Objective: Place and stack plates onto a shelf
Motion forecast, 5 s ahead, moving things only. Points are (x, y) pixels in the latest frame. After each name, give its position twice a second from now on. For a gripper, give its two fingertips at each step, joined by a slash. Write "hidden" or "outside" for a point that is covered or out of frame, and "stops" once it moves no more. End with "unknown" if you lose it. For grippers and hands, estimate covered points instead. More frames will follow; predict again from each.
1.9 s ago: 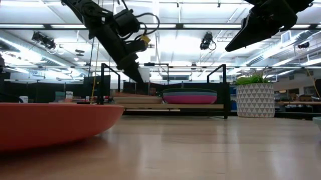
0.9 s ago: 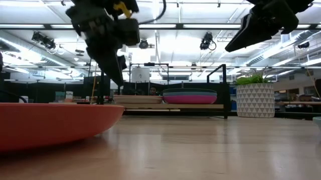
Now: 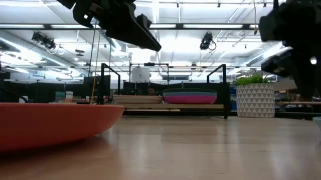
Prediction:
pale green plate: (318, 123) (312, 119) (303, 115) (269, 71) (247, 55) (227, 42) (219, 41) (190, 51) (162, 66) (144, 80) (138, 85)
robot's left gripper: (159, 49)/(155, 48) (160, 48)/(155, 47) (162, 46)/(156, 49) (181, 56)/(168, 72) (192, 44)/(181, 63) (191, 46)/(184, 58) (187, 53)/(184, 58) (174, 55)/(173, 59) (156, 66)/(156, 69) (143, 80)/(143, 82) (141, 82)/(141, 87)
robot's right gripper: outside/(308, 99) outside/(320, 129) (298, 109)/(296, 110) (247, 82)/(247, 83) (234, 78)/(234, 79) (224, 73)/(224, 75) (215, 58)/(216, 63) (211, 16)/(211, 20) (215, 18)/(215, 22) stops

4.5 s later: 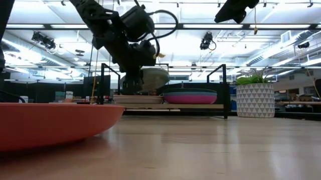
pale green plate: (144, 80) (138, 85) (137, 93) stops
orange plate: (50, 126) (50, 126) (50, 126) (50, 126) (50, 126) (50, 126) (50, 126) (50, 126) (52, 126) (57, 127) (61, 127)
robot's left gripper: (143, 80)/(143, 82) (141, 82)/(141, 87) (147, 78)/(148, 84) (139, 78)/(140, 83) (137, 75)/(138, 81) (117, 75)/(114, 70) (31, 77)/(21, 65) outside outside outside outside
robot's right gripper: (217, 19)/(216, 22) (217, 19)/(216, 22) (217, 19)/(216, 23) (217, 27)/(216, 30) (217, 27)/(216, 30) (216, 37)/(214, 39) (214, 37)/(212, 39) (209, 30)/(206, 31) (209, 28)/(207, 29) stops

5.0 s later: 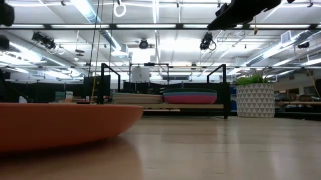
peach plate: hidden (14, 28) (83, 25) (121, 44) (131, 50) (143, 53) (158, 55) (172, 57) (178, 73) (186, 84) (190, 86)
robot's left gripper: outside (5, 52)/(5, 52) (83, 52)/(84, 52) (111, 64)/(111, 64) (118, 67)/(118, 67) (125, 66)/(126, 64) (132, 46)/(134, 43) (136, 36)/(136, 37) (112, 39)/(112, 39) (108, 35)/(107, 34) (107, 36)/(107, 35)
robot's right gripper: (211, 27)/(208, 29) (214, 43)/(209, 42) (198, 45)/(190, 32) (172, 38)/(166, 12) (160, 49)/(155, 33) (162, 55)/(159, 46) (168, 55)/(165, 48) (180, 60)/(180, 54) (182, 74)/(182, 69) (188, 86)/(188, 80) (192, 90)/(193, 82)

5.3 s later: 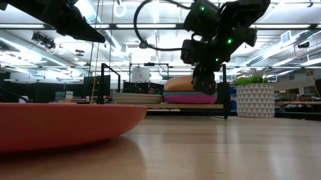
peach plate: (190, 85) (190, 93) (190, 93) (190, 93) (188, 93) (188, 93) (190, 93) (189, 92) (185, 91) (182, 89) (177, 89)
dark green plate: (190, 93) (190, 93) (190, 93) (190, 93) (188, 93) (188, 93) (190, 93) (189, 92) (185, 91) (181, 90) (177, 90)
robot's left gripper: (105, 41)/(105, 39) (105, 41)/(104, 39) (106, 42)/(105, 39) (129, 58)/(132, 55) (145, 72)/(147, 70) (149, 77)/(153, 77) (159, 78)/(161, 77) (156, 82)/(158, 81) (142, 82)/(143, 81) (141, 83)/(142, 82) (148, 76)/(149, 77)
robot's right gripper: (193, 83)/(194, 74) (194, 82)/(195, 74) (192, 81)/(193, 76) (190, 88)/(191, 85) (192, 98)/(193, 96) (182, 93)/(182, 93) (196, 89)/(197, 87) (204, 82)/(204, 80) (213, 93)/(211, 92) (202, 100)/(201, 99) (195, 99)/(194, 98)

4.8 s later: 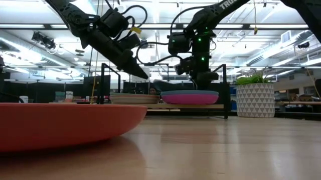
peach plate: (134, 98) (131, 98) (131, 98) (131, 98) (131, 98) (131, 98) (127, 98) (126, 98) (125, 98) (127, 98) (131, 98)
pale green plate: (134, 96) (131, 96) (131, 96) (131, 96) (131, 96) (131, 96) (127, 96) (126, 96) (125, 96) (127, 96) (131, 96)
peach plate: (180, 88) (175, 90) (176, 90) hidden hidden hidden (175, 91) (172, 90) (171, 89) (171, 89) hidden
beige plate: (134, 100) (131, 100) (131, 100) (131, 100) (131, 100) (131, 100) (127, 100) (126, 100) (125, 100) (127, 101) (131, 101)
magenta plate: (190, 99) (184, 99) (184, 99) (184, 99) (186, 99) (185, 99) (179, 99) (176, 99) (175, 99) (179, 99) (188, 99)
blue plate: (190, 93) (184, 93) (184, 93) (184, 93) (186, 93) (185, 93) (179, 94) (176, 94) (175, 94) (179, 94) (188, 93)
dark green plate: (179, 89) (175, 91) (177, 91) (184, 91) (185, 91) (184, 91) (174, 91) (172, 91) (170, 90) (175, 90) (185, 90)
robot's left gripper: (147, 77)/(148, 77) (147, 82)/(149, 83) (149, 78)/(150, 81) (150, 80)/(151, 82) (150, 80)/(151, 82) (150, 80)/(151, 82) (148, 81)/(149, 84) (142, 80)/(144, 84) (138, 85)/(141, 87) (141, 97)/(143, 99) (151, 91)/(152, 94)
robot's right gripper: (200, 99)/(198, 98) (192, 99)/(191, 98) (191, 95)/(190, 94) (199, 92)/(198, 91) (210, 92)/(208, 91) (205, 98)/(204, 97) (190, 98)/(189, 97) (186, 98)/(185, 97) (187, 99)/(186, 98) (189, 99)/(188, 98) (190, 89)/(188, 89)

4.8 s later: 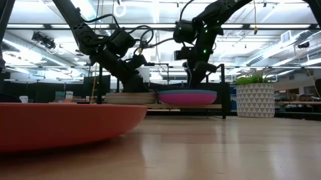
dark green plate: (183, 91) (188, 90) (188, 90) (190, 90) (185, 91) (180, 91) (177, 90) (180, 87) (186, 87) (193, 92) (191, 92)
robot's left gripper: (150, 93)/(151, 95) (151, 87)/(152, 90) (146, 92)/(148, 94) (146, 92)/(148, 95) (149, 91)/(151, 93) (153, 89)/(154, 91) (156, 82)/(156, 87) (161, 74)/(161, 79) (165, 68)/(163, 75) (167, 70)/(164, 81) (167, 72)/(164, 82)
robot's right gripper: (190, 92)/(189, 91) (197, 90)/(196, 89) (212, 89)/(211, 88) (214, 94)/(212, 94) (200, 99)/(199, 98) (195, 99)/(194, 98) (194, 99)/(193, 99) (190, 96)/(189, 95) (188, 91)/(187, 91) (183, 91)/(183, 91) (184, 91)/(184, 90)

